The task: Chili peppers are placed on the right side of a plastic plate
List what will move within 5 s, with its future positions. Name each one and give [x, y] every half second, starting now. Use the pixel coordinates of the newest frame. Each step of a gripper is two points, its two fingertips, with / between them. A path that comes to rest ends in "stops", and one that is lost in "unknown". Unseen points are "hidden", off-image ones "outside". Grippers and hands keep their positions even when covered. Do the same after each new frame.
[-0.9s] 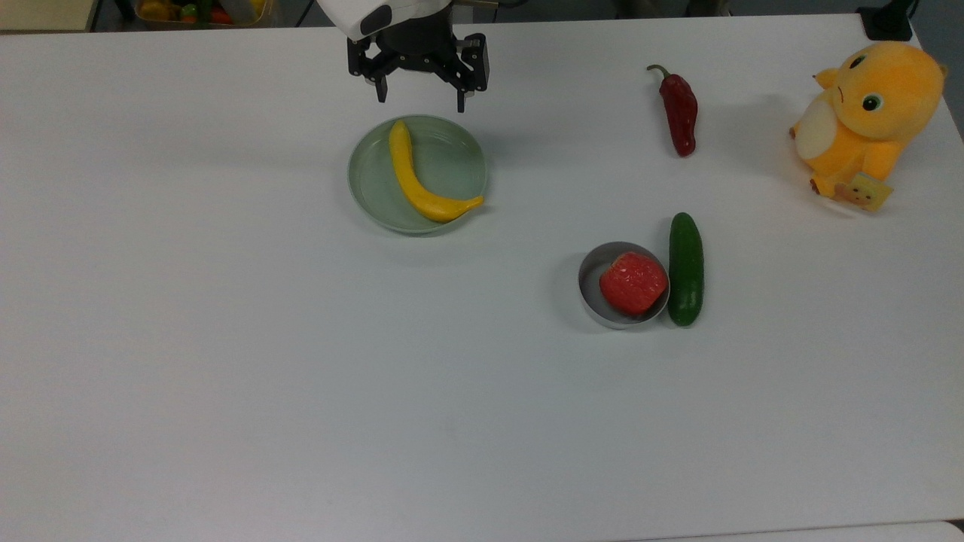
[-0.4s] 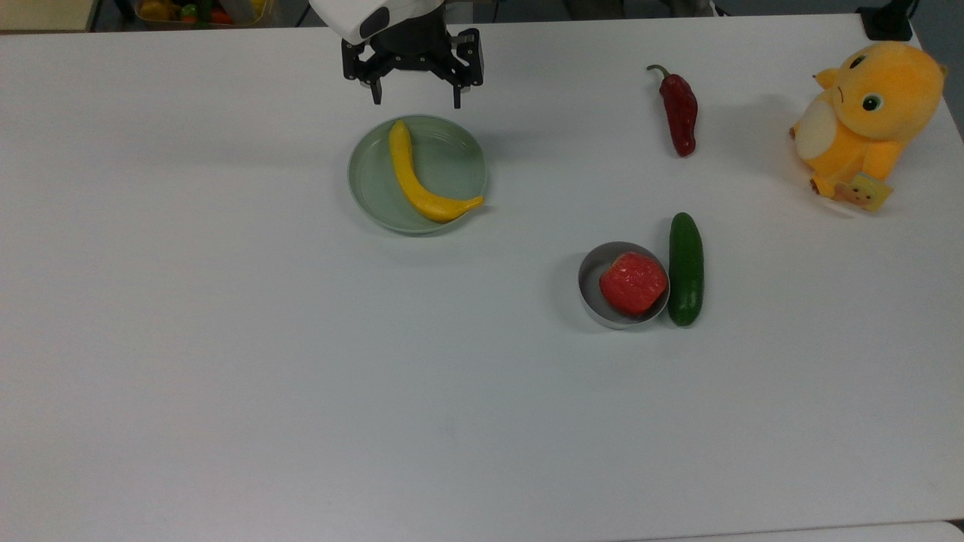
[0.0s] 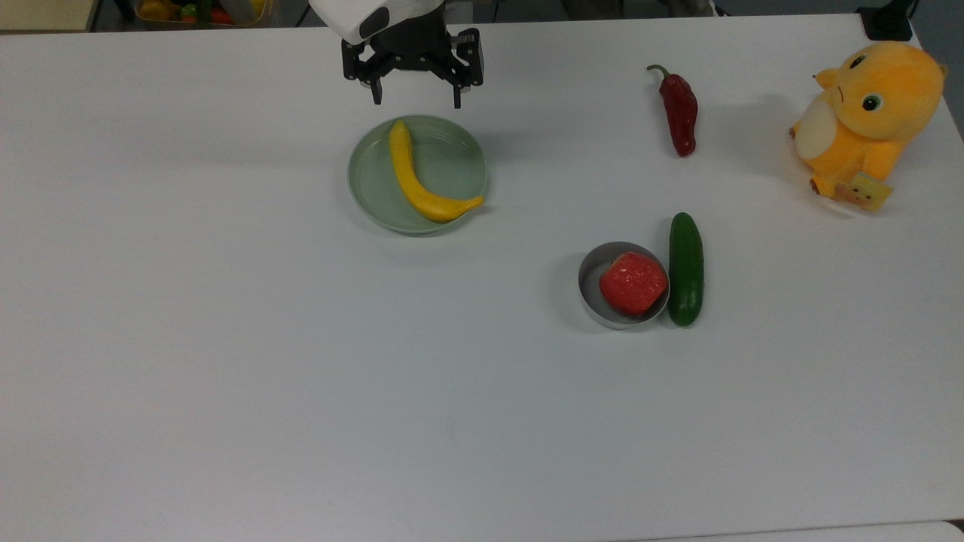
red chili pepper: [678, 111] [678, 111] [678, 111] [678, 111] [678, 111] [678, 111] [673, 113] [669, 120] [618, 111] [527, 123] [420, 132]
gripper: [382, 98]/[454, 101] [423, 97]/[495, 94] [502, 86]/[573, 79] [586, 67]/[654, 57] [650, 68]/[712, 58] [659, 105]/[716, 99] [662, 118]/[695, 114] [665, 124]/[686, 122] [611, 119]/[633, 118] [523, 128]/[546, 129] [405, 133]/[430, 136]

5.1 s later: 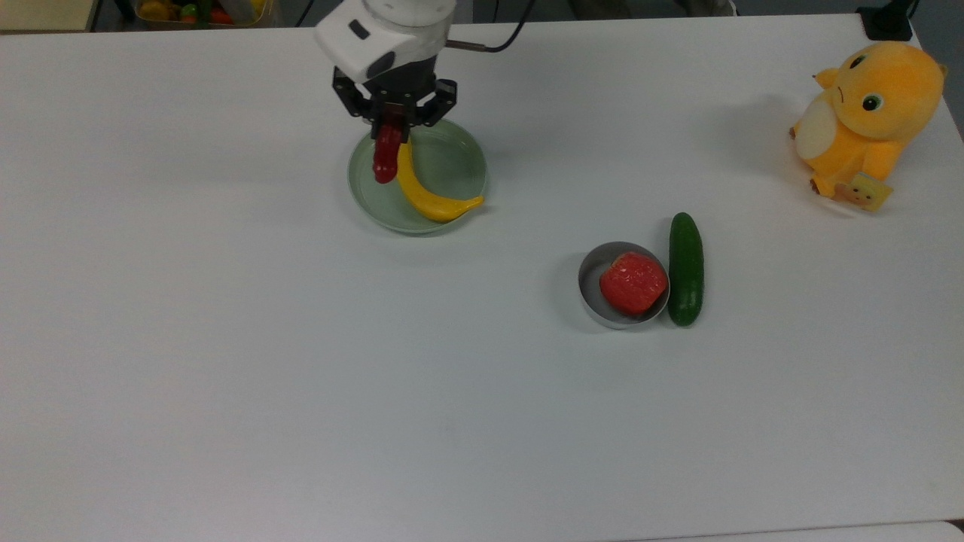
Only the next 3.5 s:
red chili pepper: [390, 132] [344, 153] [324, 181] [316, 199] stops
gripper: [379, 133]/[405, 136] [333, 160]/[358, 163] [306, 190]/[330, 193] [302, 200]/[332, 203] [283, 195]/[348, 201] [289, 174]/[357, 183] [336, 108]/[408, 117] [395, 80]/[468, 83]

